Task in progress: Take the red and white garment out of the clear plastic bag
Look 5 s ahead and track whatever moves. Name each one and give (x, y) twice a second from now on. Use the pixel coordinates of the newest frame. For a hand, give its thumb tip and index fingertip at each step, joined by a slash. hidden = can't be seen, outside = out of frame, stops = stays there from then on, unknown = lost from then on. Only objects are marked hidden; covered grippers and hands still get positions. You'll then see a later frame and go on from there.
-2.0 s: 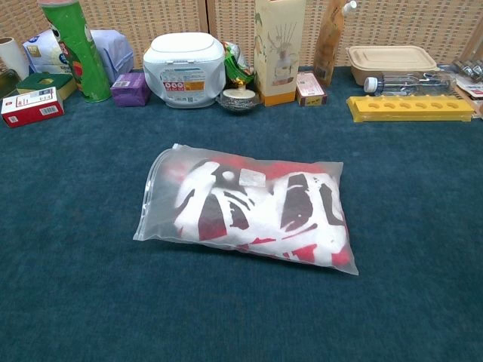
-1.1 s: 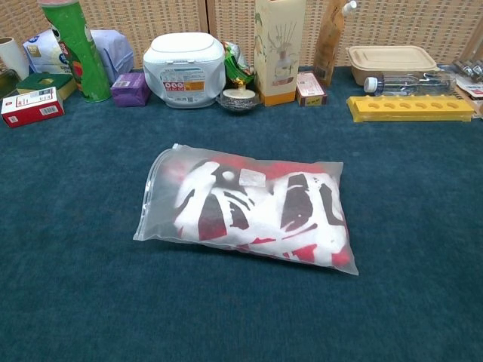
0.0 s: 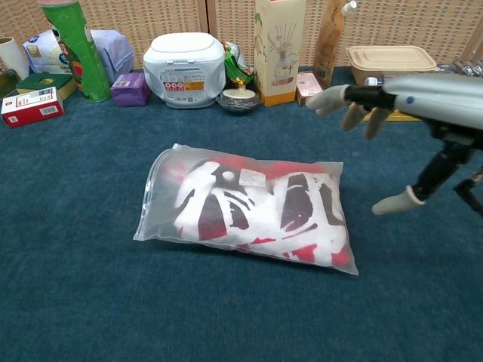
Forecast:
red and white garment: (258, 208) (258, 208) (260, 207) (262, 188) (263, 185) (263, 188) (258, 196) (294, 169) (296, 185) (290, 185) (279, 192)
clear plastic bag: (246, 208) (246, 208) (247, 207) (250, 191) (251, 189) (251, 191) (252, 197) (288, 170) (287, 186) (280, 186) (268, 193)
left robot hand: outside outside outside outside outside outside outside outside outside (53, 128)/(86, 94) (105, 141)/(134, 110)
right robot hand: (374, 210)/(307, 104) (286, 230)/(222, 139) (278, 228)/(217, 143) (291, 199)/(229, 125) (292, 197)/(228, 132) (278, 208)/(219, 152) (262, 212)/(227, 162) (294, 186)/(267, 137) (294, 204)/(266, 150) (289, 204)/(261, 148) (279, 211)/(252, 152)

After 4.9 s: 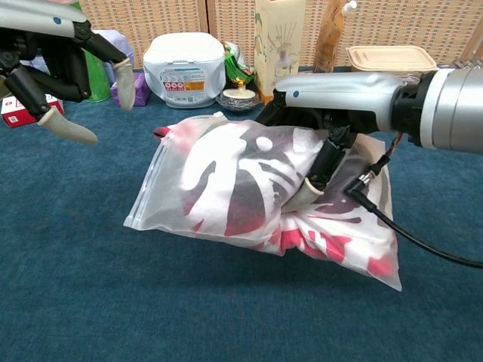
red and white garment: (281, 192) (272, 193) (267, 192) (267, 192) (274, 193) (283, 199) (288, 204) (287, 202) (282, 202) (278, 203) (278, 204)
clear plastic bag: (270, 193) (259, 194) (252, 193) (253, 192) (263, 193) (275, 200) (281, 205) (281, 204) (276, 204) (272, 204) (272, 205)
left robot hand: (97, 140)/(127, 109) (138, 146)/(165, 118) (169, 143)/(193, 117) (178, 145)/(200, 123) (182, 158)/(199, 140) (193, 176)/(205, 159) (201, 182)/(211, 164) (203, 169)/(215, 153) (199, 167)/(210, 150) (195, 166)/(206, 150) (195, 167)/(207, 151)
right robot hand: (281, 210)/(254, 152) (273, 213)/(246, 151) (267, 214)/(243, 149) (267, 211)/(246, 147) (274, 210)/(253, 150) (285, 214)/(262, 156) (300, 208)/(269, 143) (326, 175)/(282, 97) (380, 175)/(323, 100) (409, 213)/(344, 154) (402, 246)/(342, 205)

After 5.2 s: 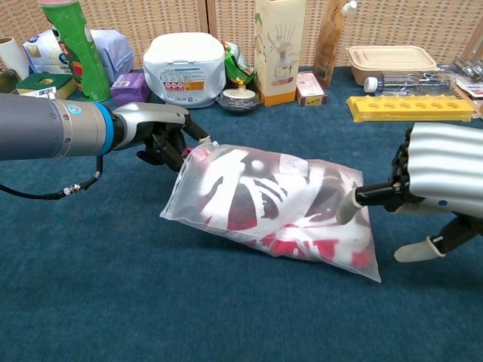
red and white garment: (278, 204) (279, 206) (278, 209) (275, 211) (273, 212) (268, 209) (245, 200) (203, 185) (174, 181) (164, 179) (165, 178)
clear plastic bag: (272, 206) (273, 207) (272, 210) (269, 212) (269, 213) (276, 210) (292, 203) (316, 191) (349, 182) (368, 181) (365, 182)
left robot hand: (195, 167)/(208, 151) (195, 171)/(207, 155) (193, 177)/(205, 160) (193, 179)/(205, 162) (191, 178)/(201, 162) (182, 171)/(189, 158) (159, 159)/(166, 147) (123, 143)/(130, 131) (98, 139)/(107, 126) (82, 137)/(94, 116) (63, 121)/(82, 76)
right robot hand: (395, 256)/(340, 222) (395, 262)/(340, 236) (368, 261)/(331, 245) (356, 260)/(338, 253) (357, 259)/(345, 255) (370, 254)/(359, 251) (390, 241)/(379, 238) (417, 221)/(407, 216) (454, 201)/(444, 196) (477, 188)/(458, 173) (481, 185)/(431, 130)

